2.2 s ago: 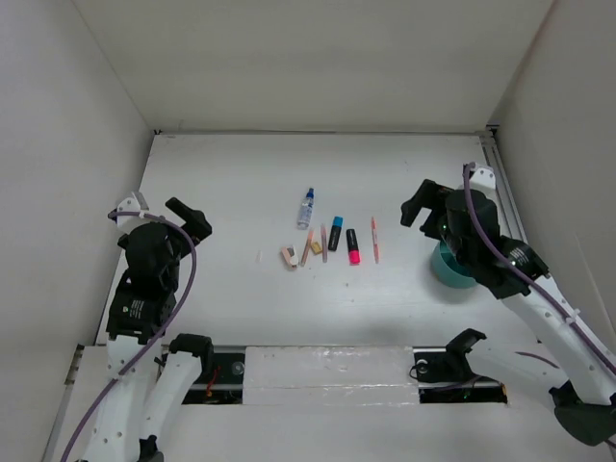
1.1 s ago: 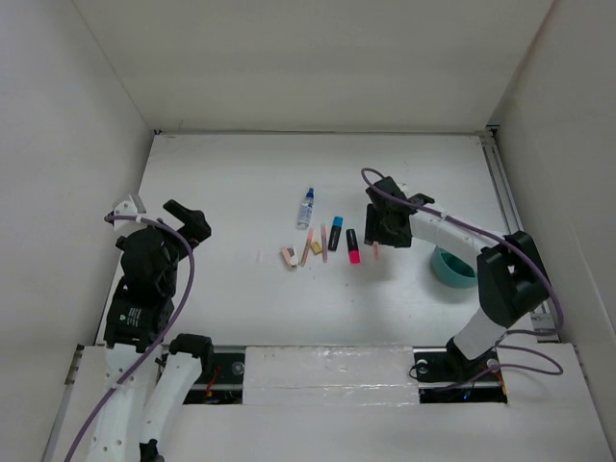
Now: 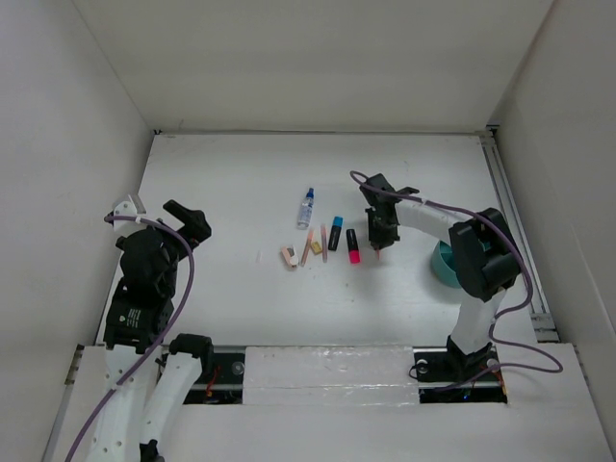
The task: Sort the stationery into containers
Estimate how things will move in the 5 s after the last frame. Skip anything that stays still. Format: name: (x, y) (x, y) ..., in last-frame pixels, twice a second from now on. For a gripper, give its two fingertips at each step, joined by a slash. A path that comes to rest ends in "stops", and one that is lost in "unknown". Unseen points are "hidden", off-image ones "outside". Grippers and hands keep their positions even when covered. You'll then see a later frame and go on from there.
orange highlighter pen: (376, 240) (376, 238) (369, 231) (363, 227) stops
robot's left gripper: (169, 232)/(201, 211) (182, 228)/(214, 209) (220, 250)/(246, 230) (240, 253)/(267, 239) (241, 250)/(262, 241) (248, 254)/(266, 247) (251, 255)/(266, 249) (252, 254)/(261, 251) stops
robot's right gripper: (376, 248)/(378, 248) (378, 247)/(378, 247) (369, 235)/(369, 235) (363, 237)/(363, 237) stops

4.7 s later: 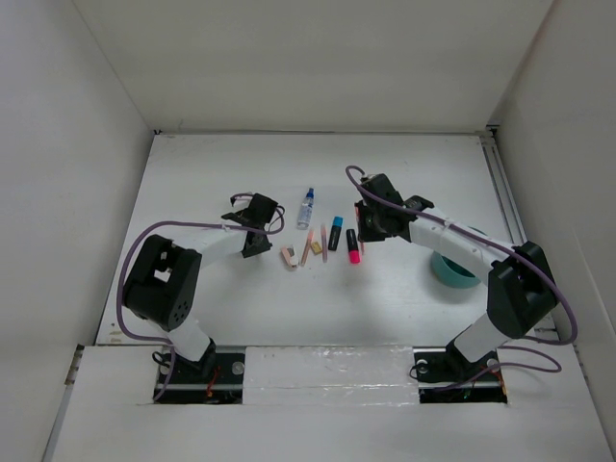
orange highlighter pen: (360, 230) (360, 230) (360, 230) (361, 230) (361, 230) (361, 231) (355, 227) (326, 238) (282, 264) (275, 261) (275, 257)
clear pen cap: (259, 256) (259, 256) (259, 256) hidden hidden hidden hidden hidden (261, 196) (262, 207) (265, 207)
robot's left gripper: (254, 251)/(259, 249) (256, 251)/(261, 250) (258, 252)/(263, 250) (258, 252)/(263, 251) (261, 254)/(266, 253) (263, 255)/(265, 254) (265, 255)/(266, 255) (269, 176)/(270, 175) (261, 197)/(262, 197) (263, 206)/(264, 207) (267, 207)/(268, 207)
robot's right gripper: (361, 238)/(361, 238) (361, 238)/(361, 238) (361, 238)/(361, 238) (362, 237)/(362, 237) (362, 238)/(362, 238) (362, 240)/(362, 240) (361, 236)/(361, 236) (323, 255)/(323, 255) (284, 279)/(284, 279) (277, 275)/(277, 275) (277, 271)/(277, 271)

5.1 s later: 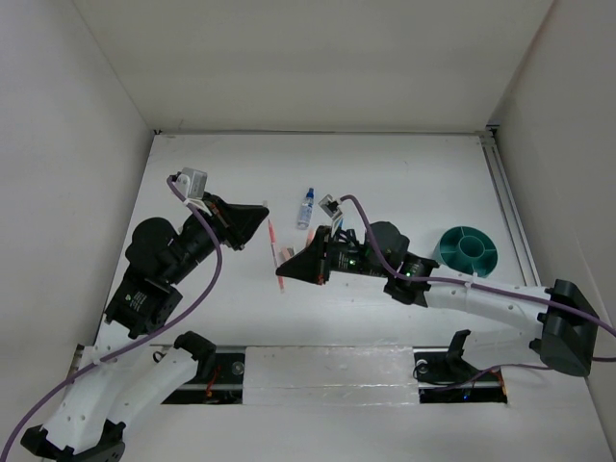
orange highlighter pen: (275, 256) (274, 258) (272, 258) (272, 257) (272, 257) (272, 255) (273, 251) (273, 247) (275, 243) (278, 241) (283, 241)
clear pen cap: (266, 207) (267, 208) (267, 207) (266, 207) (266, 206) (266, 206) (267, 206) (268, 206) (274, 203) (278, 201) (282, 200)
robot's left gripper: (267, 207)/(268, 207) (269, 208)/(269, 208) (267, 207)/(268, 207) (266, 206)/(267, 206) (266, 206)/(267, 207) (267, 206)/(268, 206) (268, 207)/(269, 207) (270, 206)/(271, 206) (272, 202)/(273, 202) (279, 201)/(280, 201) (284, 202)/(285, 202)
robot's right gripper: (277, 271)/(277, 271) (276, 272)/(276, 272) (273, 273)/(273, 273) (273, 273)/(273, 273) (273, 271)/(273, 271) (274, 270)/(274, 270) (275, 267)/(275, 267) (273, 261)/(273, 261) (272, 257)/(272, 257) (278, 252)/(278, 252) (285, 251)/(285, 251)

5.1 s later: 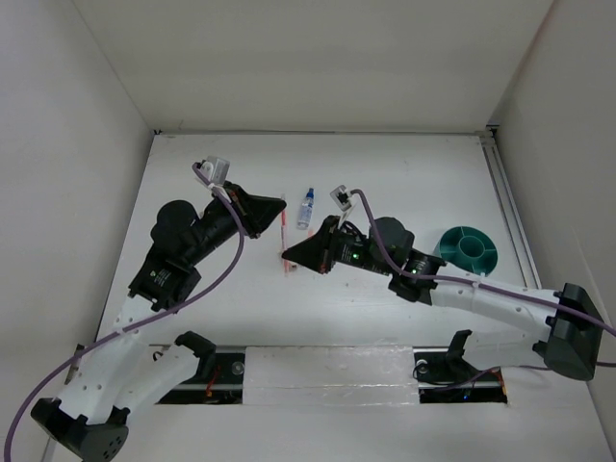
orange highlighter pen: (284, 241) (284, 238) (285, 236) (284, 231) (282, 227) (279, 226) (286, 219) (301, 201) (316, 183) (417, 190) (483, 211)
clear pen cap: (283, 200) (280, 200) (282, 198) (282, 194) (280, 189) (280, 190) (286, 184) (305, 169) (324, 154) (438, 169) (510, 196)
robot's left gripper: (284, 202)/(285, 202) (282, 202)/(282, 202) (284, 202)/(285, 202) (283, 196)/(284, 196) (282, 191)/(283, 192) (282, 193)/(283, 193) (282, 192)/(283, 192) (274, 202)/(295, 207) (225, 185)/(255, 184) (218, 230)/(254, 223) (224, 229)/(260, 226)
robot's right gripper: (284, 250)/(284, 250) (284, 246)/(284, 246) (286, 245)/(286, 245) (282, 238)/(282, 238) (284, 233)/(284, 233) (278, 233)/(278, 233) (282, 233)/(282, 233) (278, 222)/(278, 222) (297, 198)/(297, 198) (435, 189)/(435, 189) (471, 226)/(471, 226)

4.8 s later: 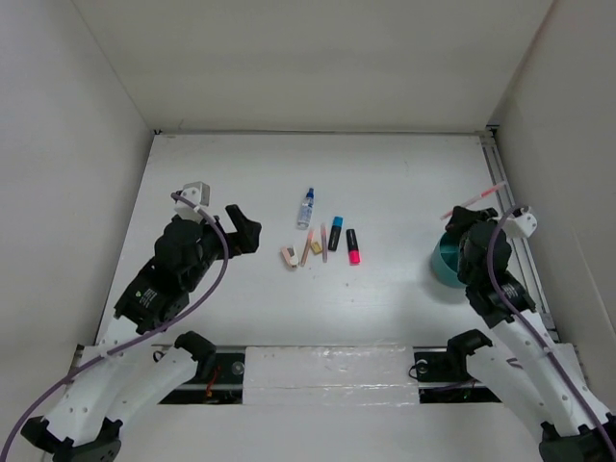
orange highlighter pen: (472, 201) (495, 220) (488, 232) hidden hidden hidden hidden hidden hidden hidden (478, 245)
clear pen cap: (500, 185) (520, 208) hidden hidden hidden hidden hidden hidden hidden hidden (494, 236)
robot's left gripper: (224, 228)/(260, 224) (227, 229)/(262, 227) (229, 229)/(264, 228) (231, 230)/(266, 229) (233, 229)/(267, 230) (233, 229)/(267, 230) (233, 229)/(267, 230) (233, 229)/(267, 230) (222, 229)/(258, 224) (214, 232)/(250, 222) (203, 238)/(239, 223)
robot's right gripper: (458, 207)/(458, 207) (482, 231)/(482, 231) (487, 238)/(487, 238) (482, 241)/(482, 241) (480, 242)/(481, 243) (479, 243)/(480, 244) (472, 243)/(476, 248) (467, 238)/(475, 249) (451, 220)/(467, 238) (369, 198)/(393, 207) (308, 215)/(321, 215)

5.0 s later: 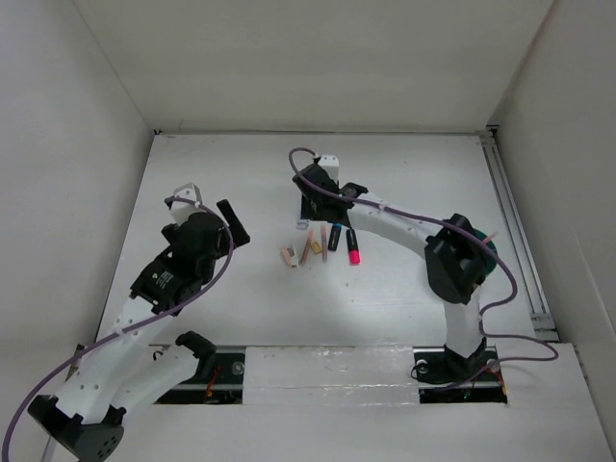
mauve pen with pink cap: (324, 243) (324, 243) (324, 243) (325, 242) (326, 239) (330, 229) (421, 206) (476, 218) hidden hidden hidden
robot's left gripper: (204, 238)/(240, 223) (205, 237)/(241, 223) (207, 237)/(243, 223) (208, 237)/(243, 223) (209, 236)/(244, 223) (208, 236)/(244, 223) (208, 234)/(244, 221) (213, 232)/(249, 221) (218, 231)/(254, 223) stops
robot's right gripper: (309, 210)/(323, 210) (308, 224)/(321, 223) (318, 226)/(330, 225) (319, 231)/(328, 230) (323, 230)/(326, 230) (326, 219)/(329, 219) (426, 183)/(429, 185) (490, 208)/(493, 211) (506, 218)/(508, 221) stops

